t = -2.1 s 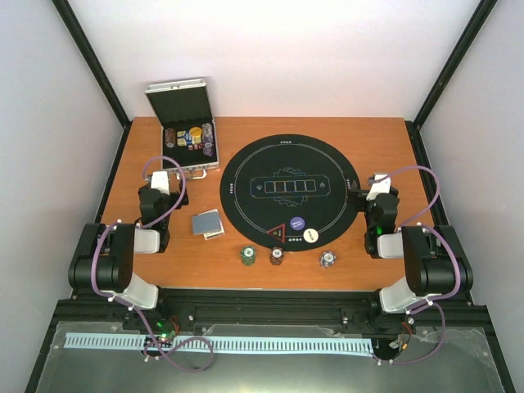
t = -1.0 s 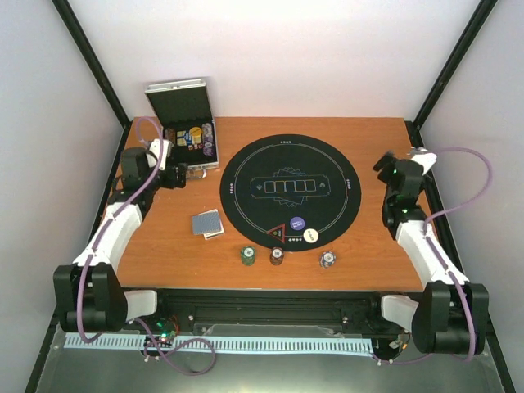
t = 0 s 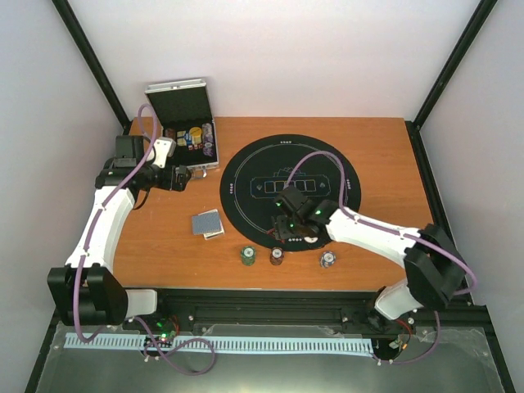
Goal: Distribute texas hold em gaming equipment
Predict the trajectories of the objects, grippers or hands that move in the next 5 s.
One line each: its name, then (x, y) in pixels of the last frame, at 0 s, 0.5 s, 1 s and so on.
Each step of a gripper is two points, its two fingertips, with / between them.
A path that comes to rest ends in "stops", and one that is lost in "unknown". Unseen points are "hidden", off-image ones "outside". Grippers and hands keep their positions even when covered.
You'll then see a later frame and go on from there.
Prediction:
red and black triangular marker: (278, 233) hidden hidden hidden hidden (237, 193) stops
robot's right gripper: (275, 227)/(295, 223) (274, 238)/(290, 234) (273, 237)/(284, 234) (253, 218)/(263, 214) (233, 200)/(245, 195) (266, 208)/(285, 201) (290, 233)/(308, 227) (293, 229)/(307, 226) (292, 224)/(302, 221) (287, 187)/(296, 186) (284, 166)/(293, 165)

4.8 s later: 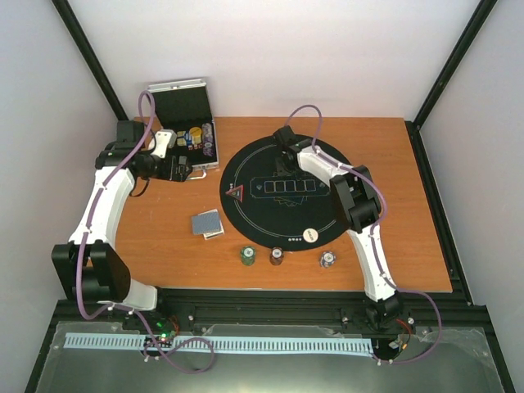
white round dealer button: (310, 236) (310, 236) (310, 236) (310, 236) hidden hidden (326, 229) hidden hidden hidden hidden
robot's left gripper: (164, 166)/(191, 169) (166, 167)/(192, 171) (166, 170)/(193, 174) (167, 170)/(194, 174) (168, 168)/(194, 173) (168, 168)/(194, 173) (165, 168)/(192, 174) (151, 172)/(180, 176) (147, 177)/(176, 180) stops
robot's right gripper: (285, 172)/(293, 171) (287, 178)/(302, 175) (293, 228)/(312, 222) (299, 235)/(318, 230) (305, 237)/(322, 233) (318, 229)/(333, 227) (310, 218)/(333, 215) (250, 236)/(280, 222) (235, 259)/(262, 241) (238, 261)/(259, 248) (239, 259)/(254, 250)

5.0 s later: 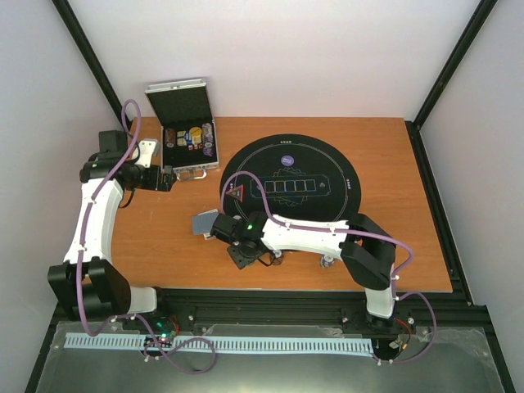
robot's left gripper: (146, 175)/(175, 178) (147, 175)/(176, 178) (148, 174)/(176, 178) (148, 175)/(177, 178) (148, 176)/(176, 179) (148, 175)/(176, 178) (148, 176)/(177, 178) (148, 175)/(177, 178) (149, 174)/(177, 177) (151, 182)/(179, 186) (151, 186)/(179, 191)
robot's right gripper: (239, 259)/(253, 249) (238, 258)/(253, 248) (241, 256)/(252, 248) (241, 252)/(252, 244) (246, 202)/(257, 197) (246, 204)/(257, 199) (240, 197)/(251, 193) (241, 197)/(251, 193) (242, 196)/(260, 188) (233, 239)/(259, 223) (233, 256)/(255, 241)

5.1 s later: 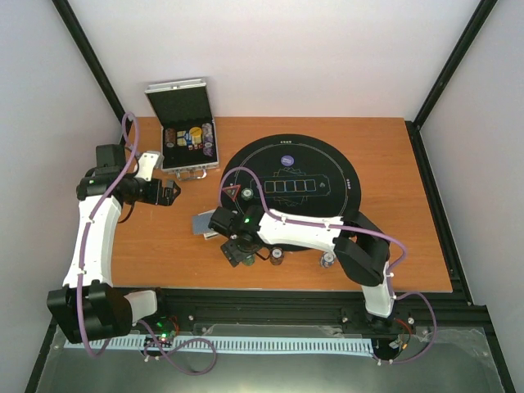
robot's left gripper: (151, 186)/(179, 191) (151, 186)/(179, 190) (150, 184)/(179, 188) (151, 184)/(179, 189) (151, 182)/(179, 186) (157, 182)/(183, 185) (158, 180)/(184, 183) stops
robot's right gripper: (233, 257)/(255, 242) (239, 259)/(253, 249) (241, 258)/(252, 251) (243, 251)/(254, 243) (271, 192)/(283, 188) (293, 169)/(305, 167) (292, 167)/(303, 166) (289, 170)/(300, 169) (286, 162)/(297, 161) (288, 165)/(298, 164) (286, 165)/(304, 162)

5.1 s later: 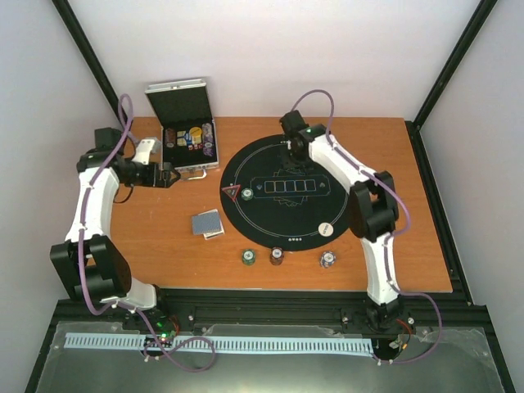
robot's left gripper: (154, 175)/(179, 176) (149, 190)/(174, 189) (149, 196)/(175, 196) (148, 192)/(173, 193) stops
robot's right gripper: (284, 166)/(303, 163) (231, 240)/(253, 227) (240, 257)/(260, 245) (241, 260)/(254, 252) (241, 260)/(254, 252) (242, 260)/(253, 253) (243, 260)/(254, 253) (243, 249)/(255, 242) (293, 217)/(306, 214) (301, 220)/(313, 218) (300, 220)/(316, 218)

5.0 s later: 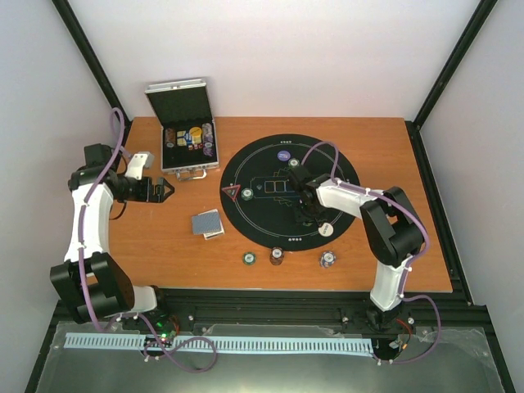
small dark red chip stack: (277, 254) (277, 254) (277, 254) (277, 254) (277, 253) (273, 246) (264, 220) (262, 205) (252, 208) (248, 210) (248, 211)
robot's right gripper: (300, 220)/(315, 218) (286, 213)/(306, 208) (263, 249)/(283, 239) (266, 254)/(283, 246) (270, 253)/(281, 248) (267, 247)/(278, 241) (255, 212)/(266, 207) (255, 201)/(265, 197) (245, 209)/(255, 204) (241, 211)/(251, 207) (240, 213)/(256, 206)

